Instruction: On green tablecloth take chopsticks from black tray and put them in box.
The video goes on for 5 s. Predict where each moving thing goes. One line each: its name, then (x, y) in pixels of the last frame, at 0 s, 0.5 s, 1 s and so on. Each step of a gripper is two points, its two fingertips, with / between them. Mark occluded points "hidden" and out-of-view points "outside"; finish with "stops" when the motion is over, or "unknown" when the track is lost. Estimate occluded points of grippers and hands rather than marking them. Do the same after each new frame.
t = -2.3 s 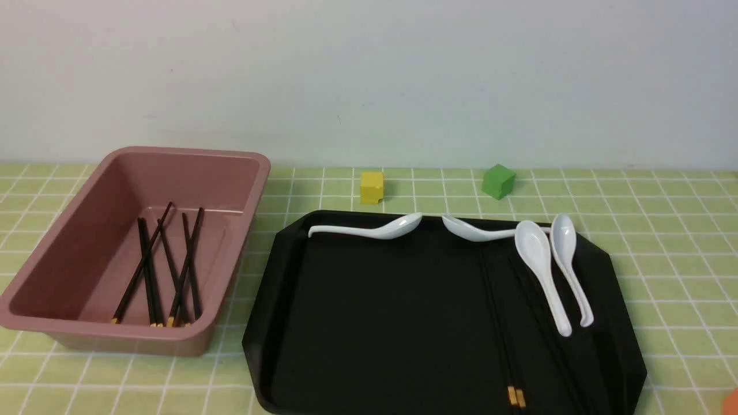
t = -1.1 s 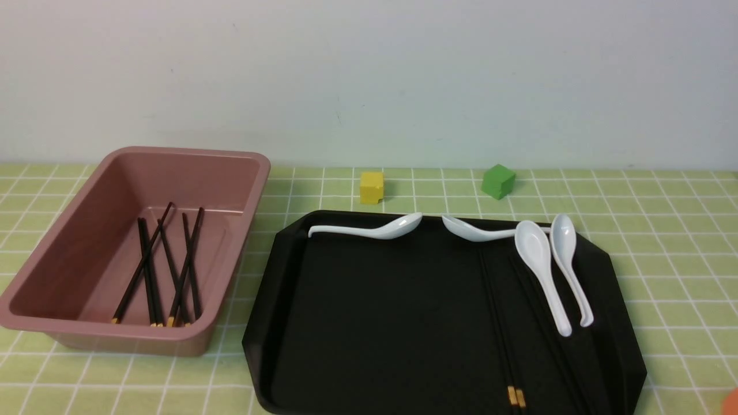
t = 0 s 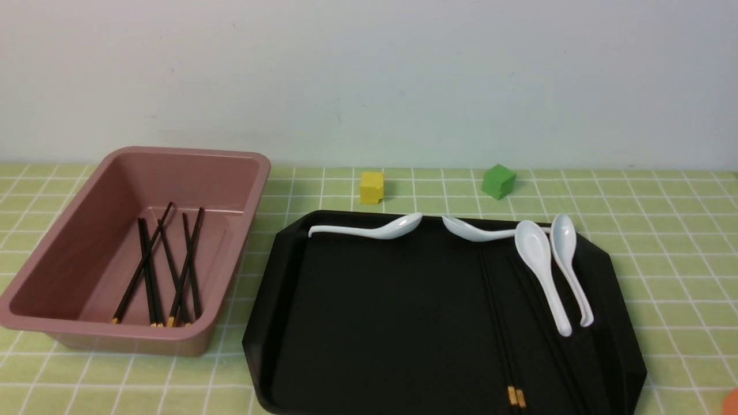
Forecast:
pair of black chopsticks with gold bands: (500, 330) (500, 330) (500, 330) (500, 330) (496, 330) (476, 307) (343, 230) (199, 220) (180, 266) stops
robot's right gripper: outside outside (552, 388)/(556, 388) (494, 374)/(530, 369) (499, 387)/(525, 382) (513, 385)/(527, 382) (337, 270)/(353, 269) (167, 248)/(183, 246) (203, 228)/(213, 224) (481, 13)/(481, 13) (554, 309)/(555, 308)

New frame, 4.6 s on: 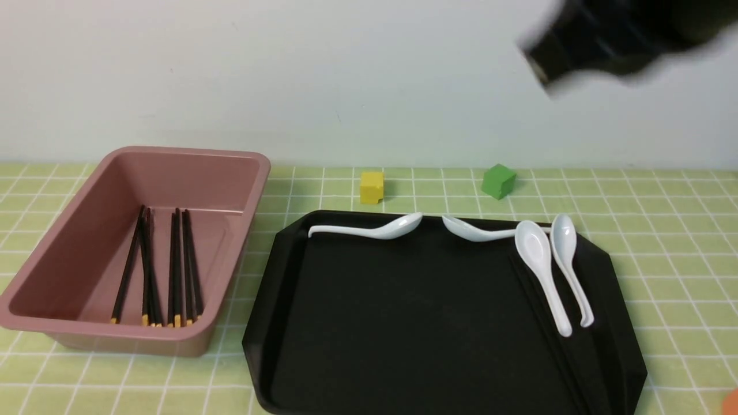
robot's right gripper: (552, 67)/(552, 67) (528, 336)/(529, 335) (492, 351)/(493, 349) (492, 351)/(494, 349) (685, 345)/(689, 343) outside outside stops

